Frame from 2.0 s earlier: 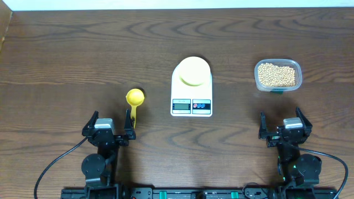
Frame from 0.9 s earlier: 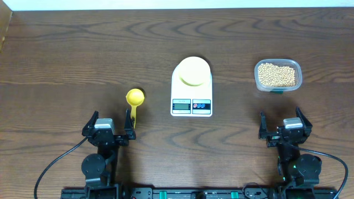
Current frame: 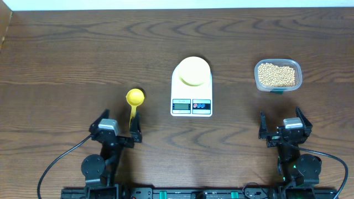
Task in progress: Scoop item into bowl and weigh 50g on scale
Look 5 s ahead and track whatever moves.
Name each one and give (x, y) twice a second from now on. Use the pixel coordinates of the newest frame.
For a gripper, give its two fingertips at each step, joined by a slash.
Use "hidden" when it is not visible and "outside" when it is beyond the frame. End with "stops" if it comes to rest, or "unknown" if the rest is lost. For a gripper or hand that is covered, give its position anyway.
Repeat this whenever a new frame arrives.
yellow measuring scoop: (134, 104) (134, 104) (134, 104) (134, 104) (134, 104) (134, 104) (134, 104) (137, 105) (141, 99) (143, 74) (140, 54)
robot's left gripper: (109, 110)/(137, 114) (104, 101)/(136, 109) (115, 110)/(141, 108) (119, 118)/(142, 113) (126, 118)/(142, 116) (131, 113)/(139, 112) (134, 113)/(138, 113) (140, 114)/(141, 114) (147, 107)/(148, 107) (148, 75)/(148, 75) (146, 60)/(146, 59)

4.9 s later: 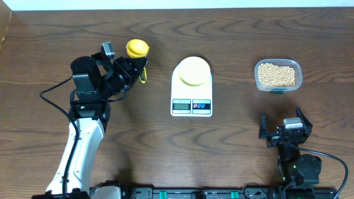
yellow measuring scoop: (139, 55) (146, 50) (157, 46) (170, 40) (181, 36) (185, 34) (185, 34) (185, 35) (186, 35) (191, 37) (185, 51)
robot's left gripper: (145, 59)/(145, 59) (150, 57)/(150, 57) (159, 53)/(160, 53) (181, 46)/(181, 45) (188, 43)/(188, 43) (193, 42)/(193, 42) (192, 42)/(193, 41) (193, 42)/(193, 42) (193, 44)/(195, 42) (182, 52)/(195, 43) (170, 53)/(180, 44)
robot's right gripper: (262, 113)/(294, 109) (264, 110)/(304, 101) (245, 80)/(275, 58) (229, 58)/(234, 60) (193, 67)/(195, 77) (196, 61)/(197, 68) (192, 65)/(192, 70) (192, 64)/(193, 67) (193, 65)/(193, 65) (197, 67)/(197, 67) (196, 79)/(196, 79)

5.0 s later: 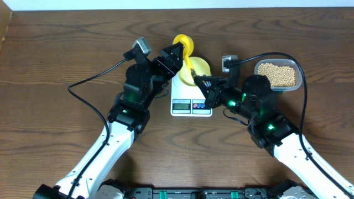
yellow measuring scoop: (185, 51) (182, 56) (179, 60) (178, 60) (180, 62) (182, 62) (184, 58) (184, 53) (189, 53) (191, 53) (192, 55)
robot's left gripper: (170, 53)/(180, 44) (169, 53)/(175, 48) (169, 54)/(173, 51) (167, 54)/(171, 50) (167, 54)/(171, 50) (170, 54)/(172, 52) (172, 54)/(172, 53) (169, 52)/(170, 52) (177, 53)/(177, 53) (179, 54)/(179, 53) (179, 55)/(180, 54)
robot's right gripper: (196, 79)/(196, 79) (196, 83)/(196, 83) (195, 84)/(195, 84) (197, 82)/(197, 82) (197, 86)/(197, 86) (199, 87)/(199, 87) (200, 86)/(200, 85) (197, 91)/(204, 83) (227, 64)/(244, 58) (204, 65)/(215, 61) (208, 63)/(215, 61)

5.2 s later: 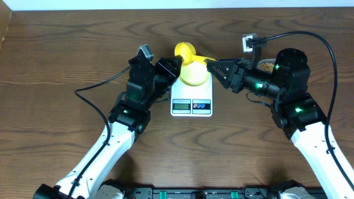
yellow measuring scoop: (192, 56) (193, 59) (194, 60) (195, 62) (195, 62) (199, 58) (214, 51) (241, 50) (274, 55) (279, 59) (283, 57)
robot's left gripper: (180, 57)/(180, 56) (182, 60)/(183, 60) (183, 60)/(184, 60) (183, 60)/(184, 60) (183, 60)/(184, 60) (178, 63)/(189, 56) (176, 64)/(191, 54) (178, 63)/(191, 63) (169, 86)/(181, 87) (172, 95)/(173, 95) (163, 94)/(164, 94)
robot's right gripper: (208, 65)/(215, 63) (209, 71)/(215, 68) (209, 74)/(214, 72) (210, 75)/(213, 73) (210, 74)/(212, 73) (211, 73)/(211, 73) (225, 60)/(225, 60) (258, 54)/(258, 54) (282, 64)/(282, 64) (286, 67)/(286, 67) (289, 64)/(289, 64)

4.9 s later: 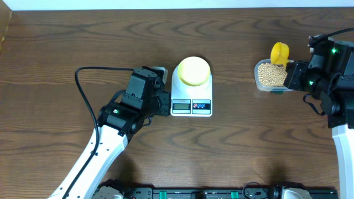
yellow measuring scoop: (283, 58) (284, 55) (284, 57) (287, 44) (287, 40) (285, 41) (282, 41) (282, 43) stops
robot's left gripper: (167, 96)/(168, 96) (159, 97)/(160, 98) (159, 98)/(160, 98) (161, 95)/(162, 95) (163, 93)/(164, 93) (175, 101)/(176, 101) (188, 97)/(189, 97) (192, 99)/(193, 99) (196, 105)/(197, 105) stops
robot's right gripper: (288, 66)/(288, 66) (289, 64)/(289, 64) (289, 65)/(289, 65) (291, 53)/(291, 53) (291, 50)/(291, 50) (289, 50)/(289, 50) (288, 52)/(288, 52) stops

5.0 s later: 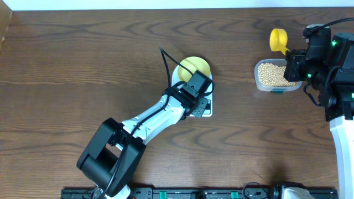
robot's left gripper: (195, 103)/(196, 103) (195, 104)/(196, 105) (196, 104)/(196, 104) (195, 104)/(196, 104) (195, 105)/(196, 105) (195, 105)/(195, 106) (194, 106)/(195, 106) (194, 106)/(195, 107) (169, 84)/(170, 84) (127, 77)/(128, 77) (128, 66)/(129, 66)
robot's right gripper: (287, 54)/(287, 54) (287, 55)/(287, 55) (287, 55)/(287, 55) (287, 55)/(287, 55) (287, 58)/(287, 58) (286, 58)/(286, 58) (286, 59)/(286, 59) (286, 59)/(286, 59) (286, 60)/(286, 60) (286, 64)/(286, 64) (288, 50)/(288, 50)

